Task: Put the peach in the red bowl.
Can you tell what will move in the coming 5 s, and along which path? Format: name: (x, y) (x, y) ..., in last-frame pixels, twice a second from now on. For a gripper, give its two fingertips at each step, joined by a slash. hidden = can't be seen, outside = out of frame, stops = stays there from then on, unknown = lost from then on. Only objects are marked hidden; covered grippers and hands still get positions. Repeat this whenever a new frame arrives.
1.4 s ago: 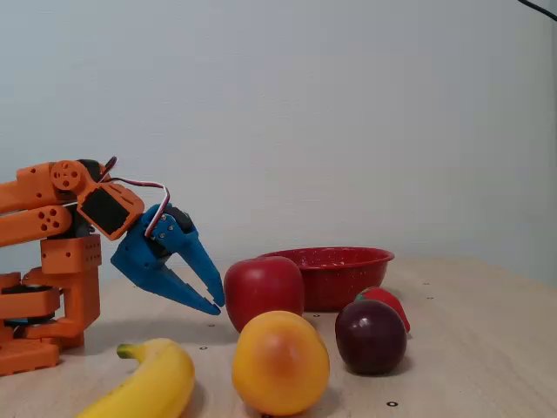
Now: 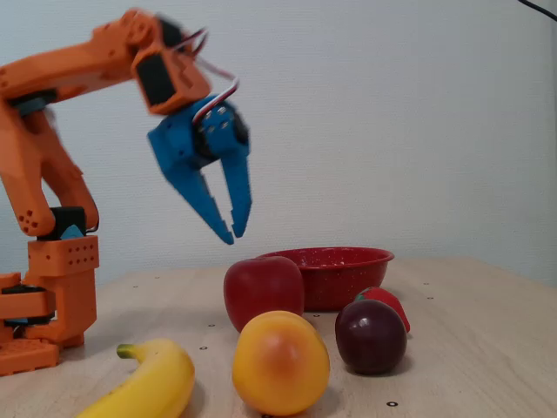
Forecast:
yellow-orange peach: (280, 363) (280, 363) (280, 363) (283, 363) (291, 362) (288, 362) (312, 319) (319, 288) (320, 263) (320, 239) (325, 265)
blue gripper: (231, 243)/(238, 236) (208, 293)/(291, 276) (206, 335)/(332, 313) (225, 361)/(348, 340) (231, 385)/(355, 364) (234, 390)/(348, 372) (259, 351)/(372, 330) (275, 317)/(368, 295) (287, 288)/(355, 266) (299, 258)/(341, 237) (312, 218)/(347, 192)

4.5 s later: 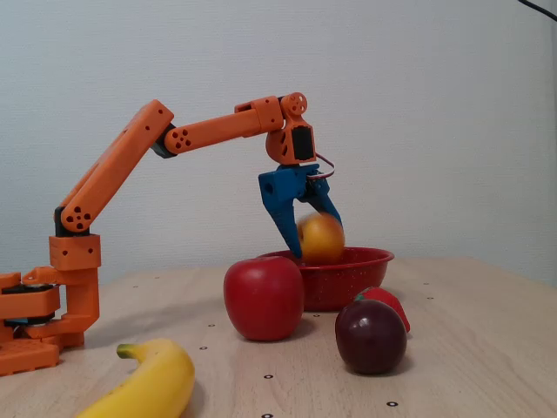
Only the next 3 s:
yellow-orange peach: (320, 239) (325, 265) (320, 272) (332, 272) stops
blue gripper: (299, 258)/(341, 237) (312, 218)/(347, 192) (306, 148)/(316, 136) (272, 190)/(277, 180) (252, 233)/(257, 223) (237, 269)/(241, 260) (222, 305)/(226, 297)

